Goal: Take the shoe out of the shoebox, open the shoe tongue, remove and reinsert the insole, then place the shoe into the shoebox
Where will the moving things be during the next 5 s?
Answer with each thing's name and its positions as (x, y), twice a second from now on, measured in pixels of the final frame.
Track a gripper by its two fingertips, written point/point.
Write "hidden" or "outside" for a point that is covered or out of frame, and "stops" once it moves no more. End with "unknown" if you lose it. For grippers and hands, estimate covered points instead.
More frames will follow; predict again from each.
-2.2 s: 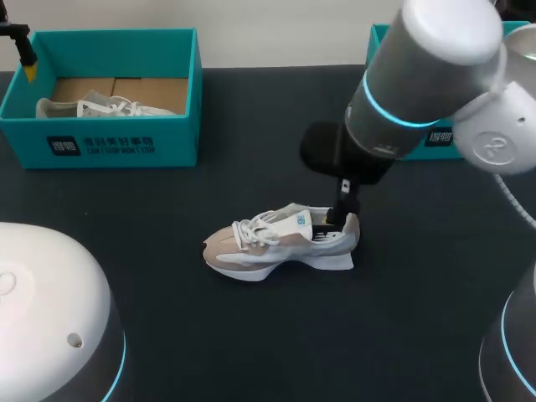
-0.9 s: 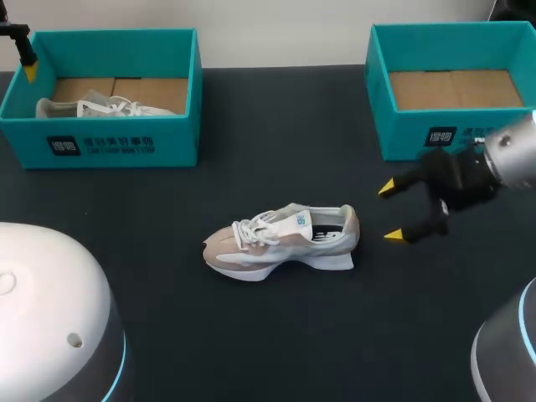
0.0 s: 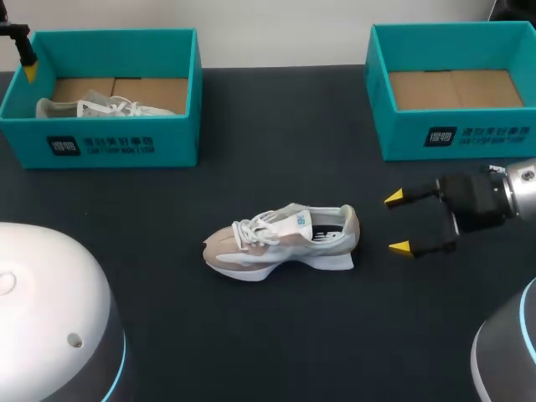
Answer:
robot's left gripper: (29, 83)/outside (29, 83)/outside (29, 83)/outside (29, 83)/outside (29, 83)/outside (29, 83)/outside (29, 83)/outside (29, 83)/outside (29, 83)/outside (35, 82)/outside (53, 90)/(8, 105)
robot's right gripper: (390, 251)/(386, 211) (390, 251)/(386, 211) (390, 250)/(389, 211) (378, 256)/(379, 219) (360, 258)/(360, 221) (344, 262)/(343, 226) (329, 266)/(328, 230) (326, 268)/(326, 235) stops

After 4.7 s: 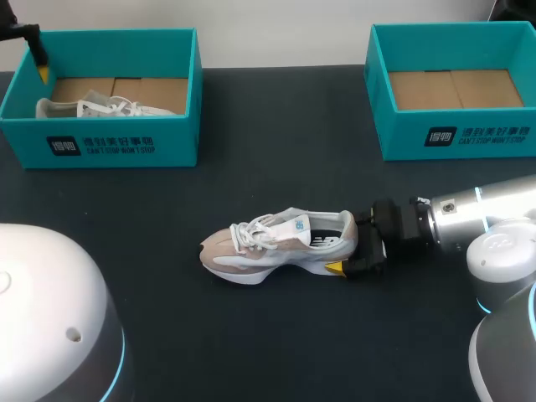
robot's left gripper: (43, 86)/outside (54, 88)/(11, 106) (73, 87)/(45, 112) (112, 97)/(108, 122) (142, 118)/(162, 138) (148, 127)/(177, 145) (152, 134)/(189, 144) (183, 165)/(227, 168) (220, 191)/(266, 194) (251, 209)/(298, 213) (262, 225)/(309, 228)

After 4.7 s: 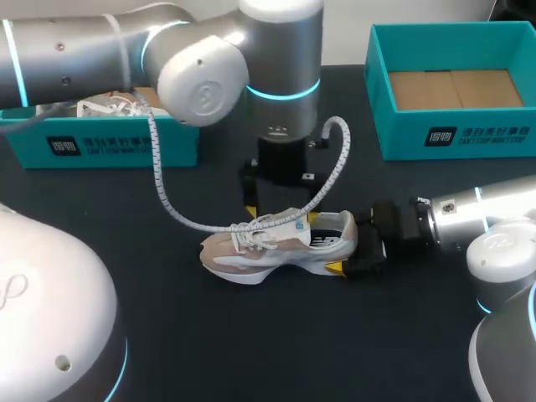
robot's left gripper: (259, 218)/(306, 222) (261, 227)/(307, 231) (272, 224)/(316, 229) (271, 233)/(314, 240) (263, 232)/(297, 237) (264, 225)/(267, 225) (236, 220)/(238, 221) (212, 240)/(214, 240) (193, 247)/(222, 249) (187, 209)/(231, 216) (208, 168)/(241, 182)

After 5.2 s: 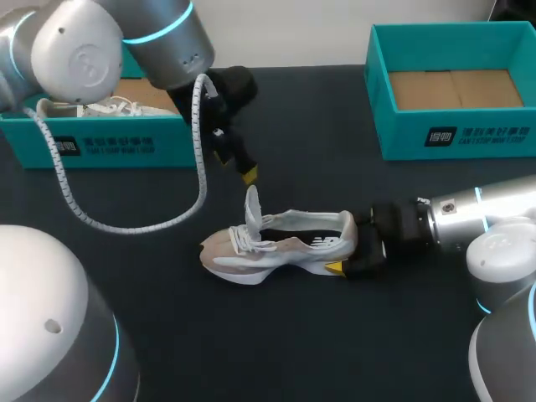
blue and black insole: (280, 250) (280, 250) (280, 250) (280, 250) (280, 250) (280, 250) (280, 250) (280, 250) (280, 248) (281, 243) (281, 235)
robot's left gripper: (226, 166)/(250, 182) (279, 182)/(281, 186) (294, 208)/(294, 208) (300, 210)/(300, 210) (309, 229)/(308, 229) (314, 248)/(314, 248) (308, 255)/(308, 259) (303, 249)/(301, 264) (302, 254)/(302, 255) (297, 240)/(297, 241) (283, 231)/(283, 231)

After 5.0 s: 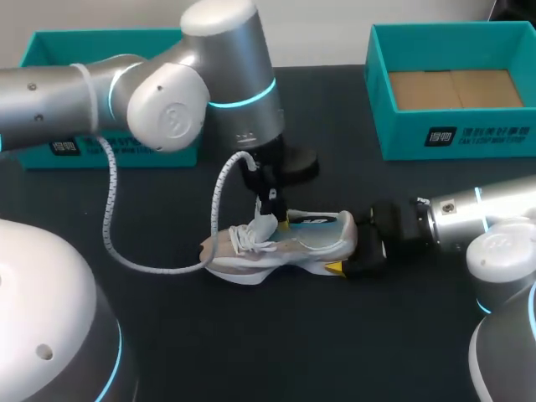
blue and black insole: (281, 235) (293, 231) (314, 229) (314, 229) (317, 227) (319, 224) (327, 206) (340, 167) (342, 146) (335, 145) (328, 143)
robot's left gripper: (283, 231)/(283, 231) (300, 223)/(300, 224) (324, 220)/(323, 224) (326, 218)/(323, 235) (332, 222)/(332, 237) (338, 228)/(338, 231) (346, 209)/(347, 211) (367, 149)/(367, 151) (360, 131)/(360, 133) (355, 131)/(355, 133) (346, 121)/(347, 121)

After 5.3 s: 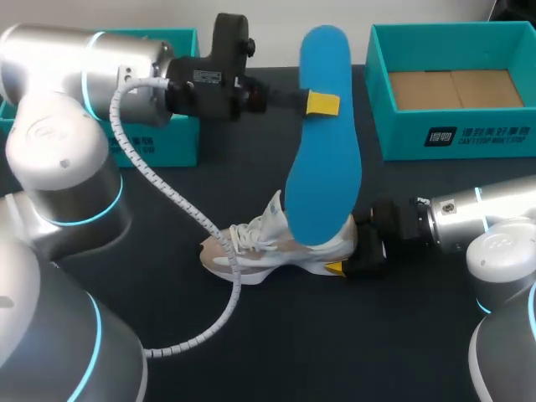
blue and black insole: (324, 142) (323, 153) (321, 163) (320, 173) stops
robot's left gripper: (338, 110)/(338, 110) (339, 127)/(339, 126) (337, 134)/(337, 133) stops
robot's right gripper: (326, 271)/(325, 237) (326, 271)/(325, 237) (326, 271)/(325, 237) (326, 273)/(325, 236) (333, 271)/(334, 235) (350, 258)/(351, 221) (347, 247)/(354, 212) (335, 242)/(346, 209) (338, 244)/(347, 208) (341, 247)/(347, 210) (336, 239)/(340, 202)

